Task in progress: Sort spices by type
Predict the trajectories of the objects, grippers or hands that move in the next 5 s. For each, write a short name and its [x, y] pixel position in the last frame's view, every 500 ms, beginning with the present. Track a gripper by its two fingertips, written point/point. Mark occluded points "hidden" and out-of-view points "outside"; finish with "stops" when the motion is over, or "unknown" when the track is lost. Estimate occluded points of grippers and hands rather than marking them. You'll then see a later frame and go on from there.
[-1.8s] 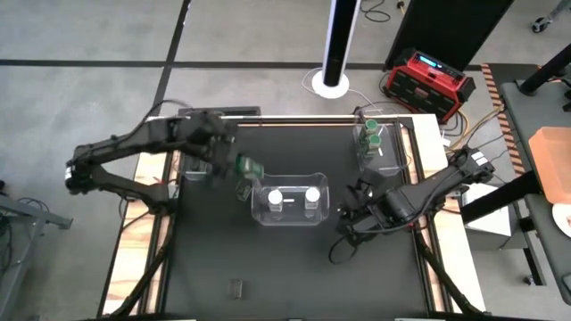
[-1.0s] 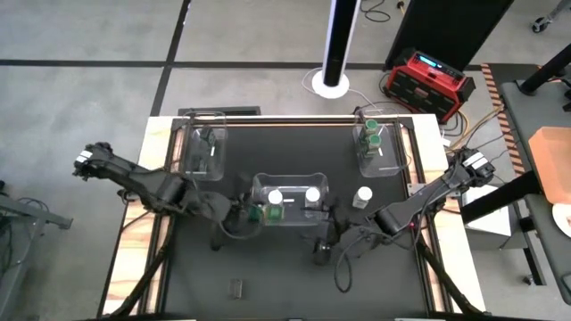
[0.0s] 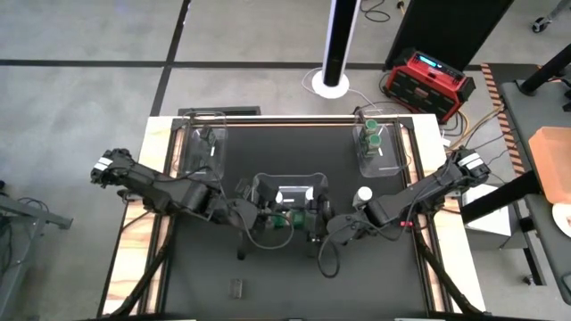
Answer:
green-lidded spice jar: [288, 218] [295, 213] [306, 226] [319, 251] [314, 247] [305, 235] [300, 229] [299, 227] [298, 225] [297, 223] [296, 215]
left gripper: [285, 210]/[284, 226] [287, 201]/[284, 226] [286, 206]/[284, 233] [283, 222]/[282, 245] [287, 224]/[286, 246] [292, 223]/[291, 243] [294, 221]/[294, 240] [296, 220]/[296, 237] [297, 218]/[297, 234] [297, 216]/[297, 232] [294, 209]/[296, 224]
right gripper: [293, 227]/[294, 210] [298, 222]/[302, 206] [306, 233]/[310, 217] [315, 255]/[319, 239] [310, 251]/[313, 235] [301, 241]/[302, 224] [297, 236]/[298, 220] [297, 235]/[297, 218] [296, 233]/[296, 217] [296, 233]/[296, 213] [299, 228]/[301, 202]

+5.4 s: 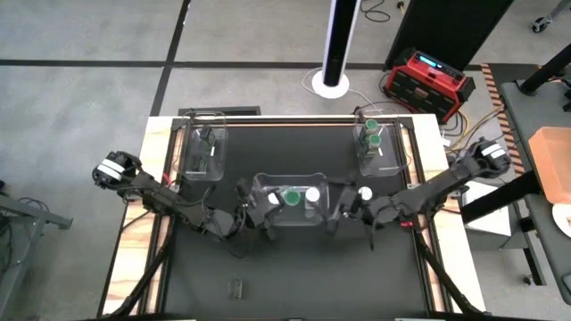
green-lidded spice jar: [290, 196] [294, 192] [297, 191] [297, 192] [298, 194] [301, 197] [302, 196] [314, 185] [360, 148] [380, 144] [383, 150]
left gripper: [283, 190]/[292, 202] [285, 186]/[294, 198] [286, 184]/[295, 197] [286, 186]/[295, 198] [288, 187]/[296, 200] [290, 189]/[298, 202] [289, 188]/[299, 204] [285, 186]/[298, 203] [280, 185]/[295, 201] [284, 187]/[296, 207] [287, 194]/[297, 213]
right gripper: [313, 207]/[321, 182] [303, 211]/[315, 187] [296, 213]/[310, 190] [293, 212]/[308, 188] [293, 209]/[306, 188] [295, 205]/[306, 189] [297, 203]/[306, 189] [309, 191]/[317, 178] [352, 152]/[364, 143] [372, 148]/[386, 141] [375, 154]/[390, 148]

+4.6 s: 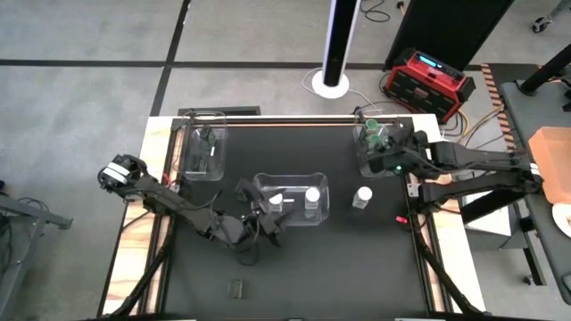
green-lidded spice jar: [383, 145] [383, 152] [380, 156] [377, 158] stops
right gripper: [374, 149]/[388, 143] [375, 155]/[390, 150] [372, 160]/[387, 155] [369, 161]/[384, 157] stops

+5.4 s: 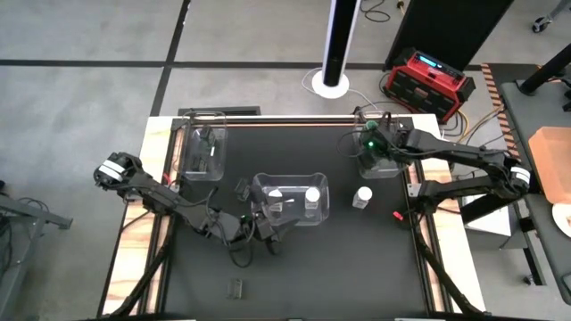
left gripper: [291, 197]/[300, 218] [291, 197]/[300, 218] [291, 197]/[300, 218] [291, 197]/[300, 218] [291, 197]/[300, 218] [291, 197]/[300, 218] [291, 197]/[300, 218] [291, 197]/[300, 218] [284, 205]/[294, 226] [261, 206]/[273, 224] [242, 205]/[257, 221]
right gripper: [365, 161]/[381, 158] [365, 162]/[381, 158] [366, 163]/[382, 158] [366, 163]/[382, 158] [365, 163]/[382, 158] [365, 164]/[384, 158] [364, 165]/[385, 158] [362, 161]/[387, 155] [353, 167]/[377, 163] [349, 184]/[371, 178] [346, 197]/[367, 190]

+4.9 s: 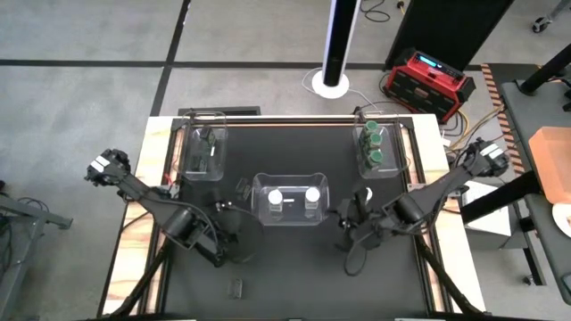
left gripper: [243, 206]/[257, 222] [241, 201]/[256, 217] [239, 196]/[255, 210] [233, 189]/[251, 202] [233, 188]/[251, 200] [233, 188]/[251, 200] stops

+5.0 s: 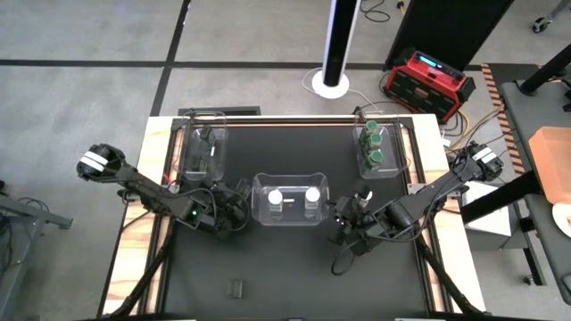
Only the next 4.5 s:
black-lidded spice jar: [244, 190] [244, 190] [244, 190] [244, 189] [244, 189] [244, 189] [244, 189] [243, 189] [232, 182] [205, 161]
left gripper: [235, 185]/[252, 195] [235, 185]/[252, 195] [236, 185]/[252, 194] [237, 185]/[251, 194] [238, 186]/[250, 193] [237, 186]/[249, 193] [237, 186]/[249, 193] [236, 186]/[248, 193] [226, 179]/[237, 187] [199, 158]/[211, 164]

